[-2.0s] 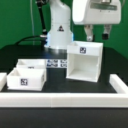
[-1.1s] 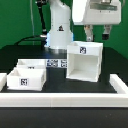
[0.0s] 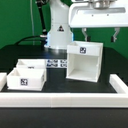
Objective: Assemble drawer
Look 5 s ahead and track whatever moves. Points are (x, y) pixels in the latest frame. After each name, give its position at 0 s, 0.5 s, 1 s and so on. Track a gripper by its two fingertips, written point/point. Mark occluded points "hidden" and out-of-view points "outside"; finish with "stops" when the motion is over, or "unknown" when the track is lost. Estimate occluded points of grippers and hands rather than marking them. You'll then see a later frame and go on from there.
white drawer cabinet: (85, 61) (85, 61) (85, 61) (84, 61) (83, 61) (82, 62) (81, 64) (85, 69) (88, 68) (92, 69) (95, 69)
gripper: (90, 41)/(111, 41) (90, 44)/(110, 44) (91, 47)/(109, 47) (95, 49)/(105, 49) (99, 49)/(100, 49) (99, 49)/(100, 49) (99, 52)/(100, 52) (104, 55)/(105, 55) (105, 55)/(107, 55) (108, 56)/(109, 56) (107, 58)/(108, 58)

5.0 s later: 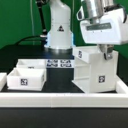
white drawer cabinet: (95, 69) (99, 71) (103, 73) stops
gripper: (107, 58)/(108, 58) (111, 61)/(111, 61) (114, 63)/(115, 63) (115, 65)/(116, 66) (110, 61)/(122, 64) (99, 47)/(117, 47) (96, 50)/(116, 49) (84, 49)/(109, 47) (75, 52)/(98, 48) (41, 54)/(64, 51) (40, 54)/(64, 52)

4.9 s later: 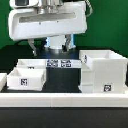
white drawer with knob: (26, 79) (26, 79) (26, 79) (26, 79) (26, 79) (26, 79) (26, 79) (30, 76) (33, 73) (36, 73) (44, 75)
gripper: (39, 54)/(62, 51) (37, 60)/(59, 59) (31, 70)/(52, 69) (30, 72)/(50, 71) (30, 80)/(50, 80) (32, 82)/(50, 82) (42, 82)/(44, 82) (44, 81)/(45, 81) (46, 73)/(47, 73) (47, 74)/(48, 74) (50, 74)/(51, 74)

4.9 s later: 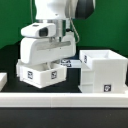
white drawer cabinet: (103, 74) (103, 74) (103, 74) (103, 74) (103, 74) (105, 74) (105, 74) (105, 74) (105, 74) (105, 74) (106, 74)
white drawer with knob: (43, 74) (48, 76) (54, 78) (59, 80) (63, 81) (71, 84) (71, 85) (72, 85) (74, 85) (75, 85) (76, 85)
gripper: (51, 74)/(51, 74) (50, 75)/(51, 74) (53, 77)/(54, 76) (56, 78)/(56, 77) (59, 79)/(59, 79) (63, 81)/(63, 80) (62, 82)/(62, 82) (65, 82)/(65, 82) (65, 83)/(65, 82) (65, 83)/(65, 83) (68, 83)/(67, 83)

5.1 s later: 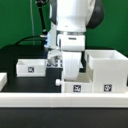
white drawer with knob: (76, 85) (77, 85) (77, 85) (76, 85) (76, 85) (76, 86) (75, 86) (74, 86) (73, 86) (72, 85) (68, 85)
gripper: (68, 83)/(68, 83) (68, 83)/(67, 83) (68, 84)/(68, 83) (68, 84)/(68, 83) (67, 84)/(67, 83) (68, 84)/(68, 83) (66, 83)/(66, 83) (66, 83)/(66, 83) (64, 83)/(64, 83) (61, 83)/(61, 83) (59, 83)/(59, 83)

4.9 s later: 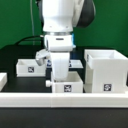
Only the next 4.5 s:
white drawer with knob: (66, 85) (75, 85) (76, 86) stops
gripper: (58, 83)/(58, 83) (66, 83)/(66, 83) (67, 84)/(67, 83) (68, 84)/(68, 83) (67, 84)/(67, 83) (68, 84)/(68, 84) (68, 84)/(68, 84) (69, 84)/(69, 84) (68, 84)/(68, 84) (67, 84)/(67, 84)

